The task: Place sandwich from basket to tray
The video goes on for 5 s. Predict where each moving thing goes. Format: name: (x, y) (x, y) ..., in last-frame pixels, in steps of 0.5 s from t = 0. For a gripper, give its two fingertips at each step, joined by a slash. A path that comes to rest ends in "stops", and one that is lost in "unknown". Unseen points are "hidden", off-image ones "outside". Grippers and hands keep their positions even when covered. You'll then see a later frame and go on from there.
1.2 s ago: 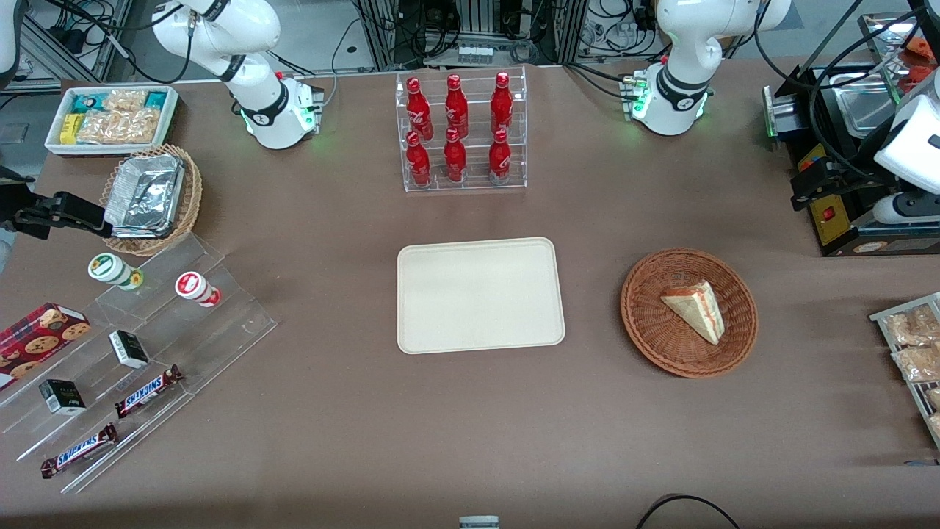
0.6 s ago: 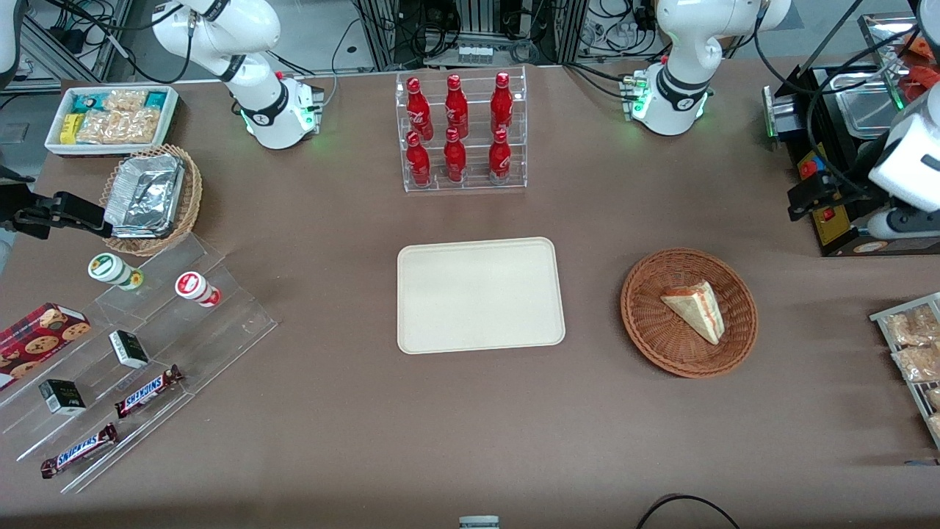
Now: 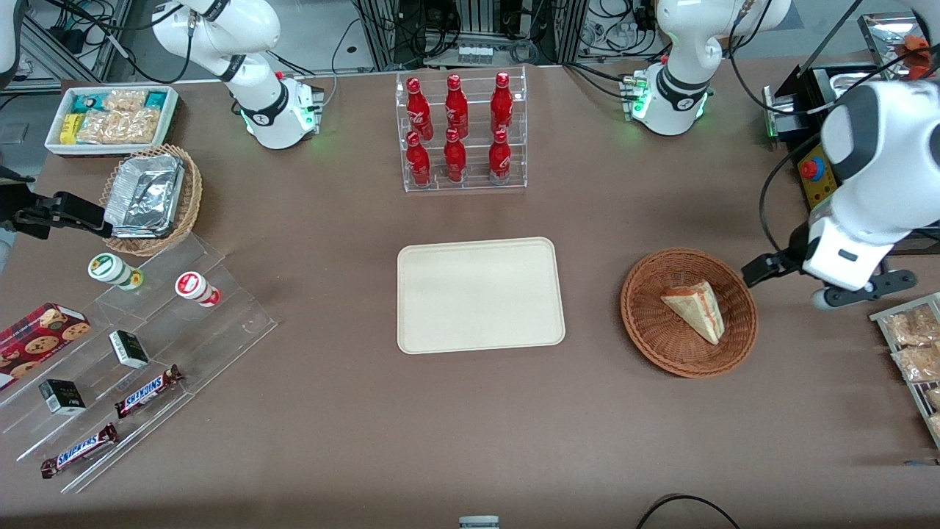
triangular sandwich: (698, 310) (698, 310) (698, 310) (698, 310) (698, 310) (698, 312) (704, 305) (668, 292) (573, 287) (495, 287) (476, 293)
gripper: (749, 282)/(797, 269) (726, 303)/(754, 277) (710, 303)/(734, 277) (693, 302)/(716, 276) (687, 309)/(710, 284) (685, 309)/(699, 293) (699, 303)/(704, 297) (671, 270)/(679, 265) (557, 260)/(566, 257) (485, 267)/(493, 266) (468, 274)/(476, 274)

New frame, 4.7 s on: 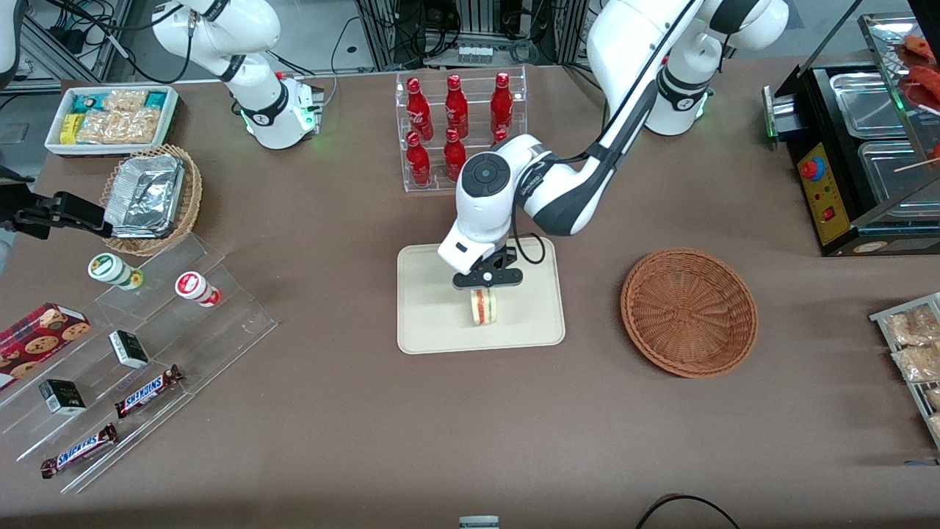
gripper: (477, 275)/(485, 275) (465, 275)/(473, 274) (470, 277)/(478, 276) (465, 279)/(487, 276) (472, 279)/(514, 269) (566, 270)/(609, 246) (658, 276)/(702, 250) (746, 240)/(803, 229) (772, 230)/(835, 227) (772, 226)/(836, 228) (786, 213)/(851, 213)

